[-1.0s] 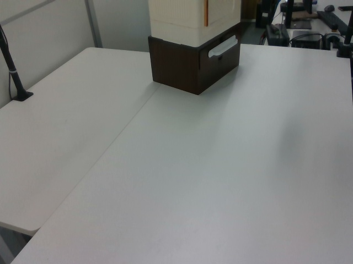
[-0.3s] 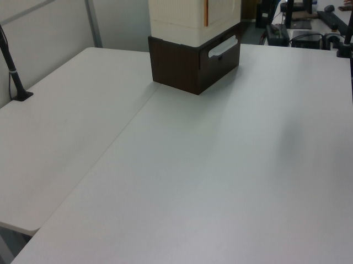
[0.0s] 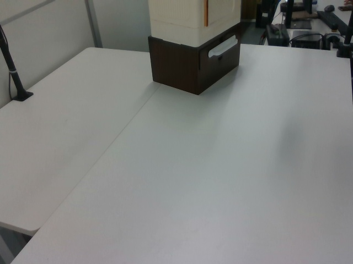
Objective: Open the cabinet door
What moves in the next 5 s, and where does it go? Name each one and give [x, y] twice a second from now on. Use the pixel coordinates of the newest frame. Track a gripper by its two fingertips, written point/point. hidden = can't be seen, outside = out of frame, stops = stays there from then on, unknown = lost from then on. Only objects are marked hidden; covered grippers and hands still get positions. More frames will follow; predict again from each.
gripper: [271, 15]/[265, 23] [259, 9]/[253, 17] [233, 2]/[226, 11] [209, 2]/[203, 7] outside/[204, 4] outside/[204, 3] [211, 3]/[205, 6] [208, 3]/[202, 6] [206, 4]/[204, 5] [208, 4]/[206, 5] [221, 5]/[219, 6]

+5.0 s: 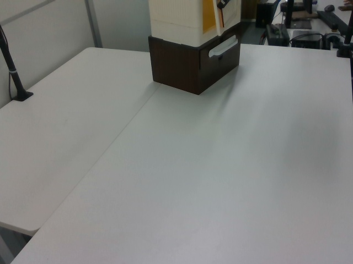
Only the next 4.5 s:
cream cabinet door: [227, 13] [237, 14] [252, 12] [264, 10] stops
gripper: [221, 5]/[220, 6] [239, 5]/[238, 7] [273, 4]/[267, 8] outside/[293, 1] outside outside outside [266, 13]/[261, 19] [263, 19]/[258, 26] [265, 18]/[260, 26]

